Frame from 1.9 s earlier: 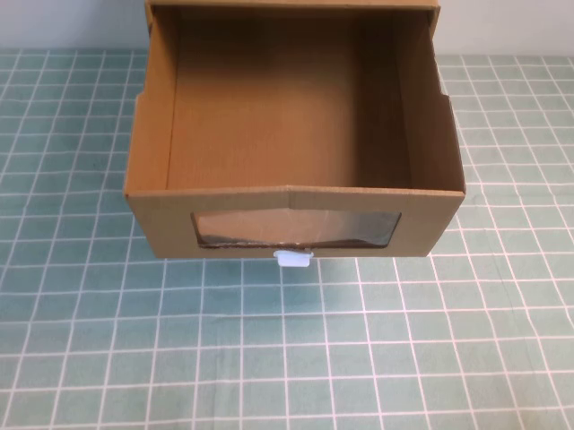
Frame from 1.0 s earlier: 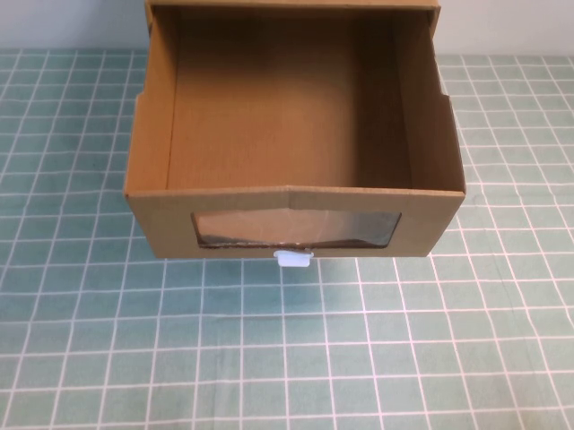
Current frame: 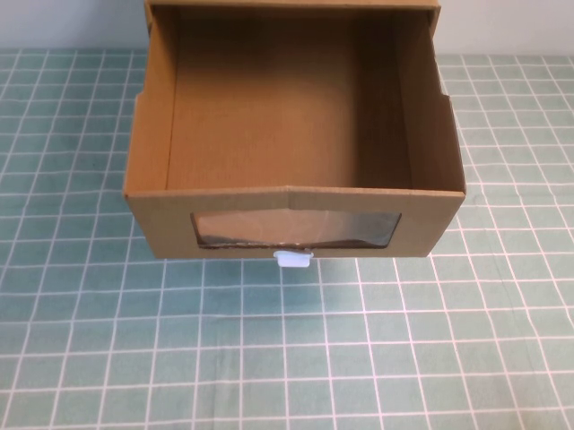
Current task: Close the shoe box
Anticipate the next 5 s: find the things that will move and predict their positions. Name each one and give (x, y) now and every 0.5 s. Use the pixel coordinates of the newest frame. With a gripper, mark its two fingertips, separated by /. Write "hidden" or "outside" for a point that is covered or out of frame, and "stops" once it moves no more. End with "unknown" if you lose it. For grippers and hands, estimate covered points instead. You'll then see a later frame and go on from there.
brown cardboard shoe box drawer: (294, 134) (294, 134) (294, 134) (294, 134) (294, 134) (294, 134) (294, 134) (294, 134) (294, 125) (294, 116) (293, 107)
right gripper: outside outside outside outside outside outside outside (543, 326)/(543, 310) (445, 272)/(444, 256) (347, 218)/(345, 202) (262, 165)/(260, 149)

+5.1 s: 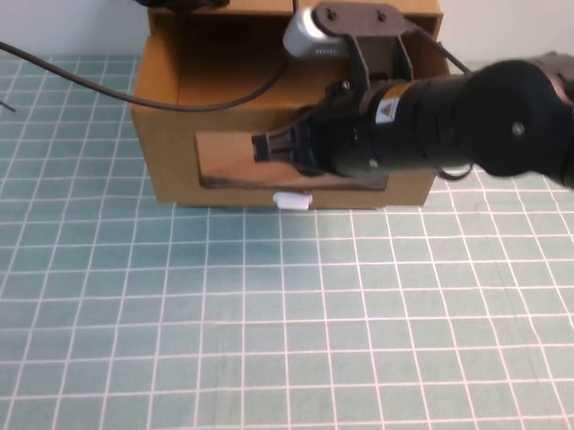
brown cardboard shoe box drawer: (293, 106) (294, 89) (291, 80) (290, 74) (289, 68) (288, 58) stops
left gripper: (224, 0)/(224, 4) (228, 2)/(228, 9) (222, 0)/(222, 2) (227, 1)/(227, 5) (231, 2)/(231, 8) outside outside outside outside (15, 369)/(28, 374) (16, 370)/(28, 374)
right gripper: (256, 156)/(254, 140) (283, 96)/(282, 79) (269, 68)/(270, 50) (274, 51)/(274, 34) (279, 35)/(279, 18) (334, 15)/(334, 3) outside outside (552, 385)/(565, 370) (543, 411)/(554, 402) outside

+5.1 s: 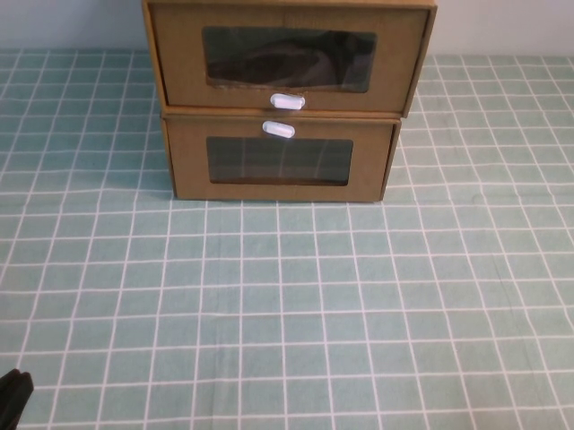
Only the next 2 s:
left gripper: (16, 370)/(29, 374) (16, 370)/(29, 374) (13, 367)/(25, 371) (0, 357)/(8, 359) outside

